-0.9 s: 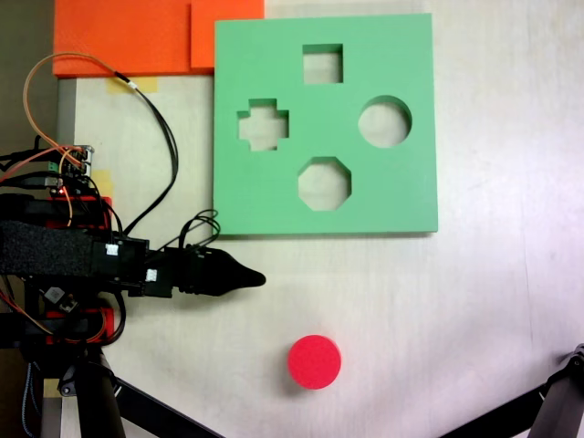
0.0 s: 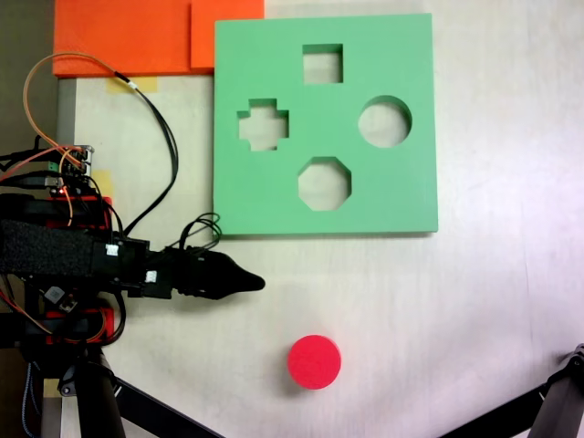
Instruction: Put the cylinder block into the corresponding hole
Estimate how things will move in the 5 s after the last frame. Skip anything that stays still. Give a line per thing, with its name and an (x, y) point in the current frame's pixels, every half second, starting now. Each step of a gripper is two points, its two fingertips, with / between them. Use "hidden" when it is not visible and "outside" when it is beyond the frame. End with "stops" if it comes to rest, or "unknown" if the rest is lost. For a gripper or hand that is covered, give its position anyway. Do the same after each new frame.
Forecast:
red cylinder block: (314, 362) (314, 362) (314, 362) (314, 362) (314, 362) (314, 362) (318, 362) (334, 344) (341, 274) (348, 203) (357, 143)
gripper: (256, 280)/(220, 273) (260, 284)/(223, 275) (271, 317)/(265, 284) (269, 323)/(264, 286) (271, 351)/(261, 289) (310, 377)/(308, 313) (338, 396)/(337, 331) (356, 382)/(356, 341) (354, 375)/(354, 334) (362, 263)/(356, 228) (390, 142)/(364, 124)

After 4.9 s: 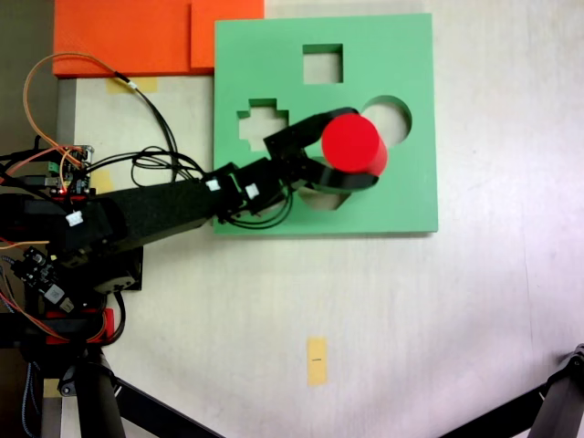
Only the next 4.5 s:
red cylinder block: (354, 147) (367, 128) (379, 110) (385, 105) (387, 109) (386, 114) stops
gripper: (386, 150)/(363, 130) (414, 116)/(385, 102) (417, 98)/(385, 89) (421, 98)/(389, 89) (424, 109)/(391, 100) (423, 114)/(390, 104) (387, 164)/(340, 141) (325, 231)/(301, 230) (267, 285)/(230, 280) (257, 270)/(218, 270)

